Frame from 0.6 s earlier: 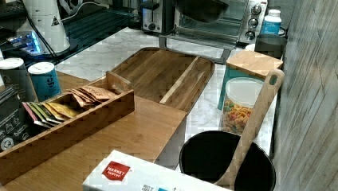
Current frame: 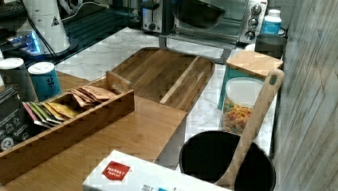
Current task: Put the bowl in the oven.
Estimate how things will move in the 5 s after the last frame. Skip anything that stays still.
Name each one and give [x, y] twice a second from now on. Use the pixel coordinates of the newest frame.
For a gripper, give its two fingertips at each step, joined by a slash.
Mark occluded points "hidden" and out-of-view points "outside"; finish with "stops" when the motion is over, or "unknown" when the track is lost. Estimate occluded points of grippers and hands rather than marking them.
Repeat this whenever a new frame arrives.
black bowl: [199, 13] [199, 15] [198, 17] [200, 17] [214, 9] [219, 9] [217, 13] [215, 18] [214, 21] stops
robot gripper: [190, 15]/[193, 9] [191, 18]/[194, 12] [192, 20]/[195, 15] [196, 22]/[198, 16] [208, 16]/[211, 10] [212, 15]/[214, 10] [209, 19]/[212, 14] [206, 22]/[209, 18] [203, 25]/[209, 19] [200, 25]/[212, 17] [200, 25]/[212, 17]

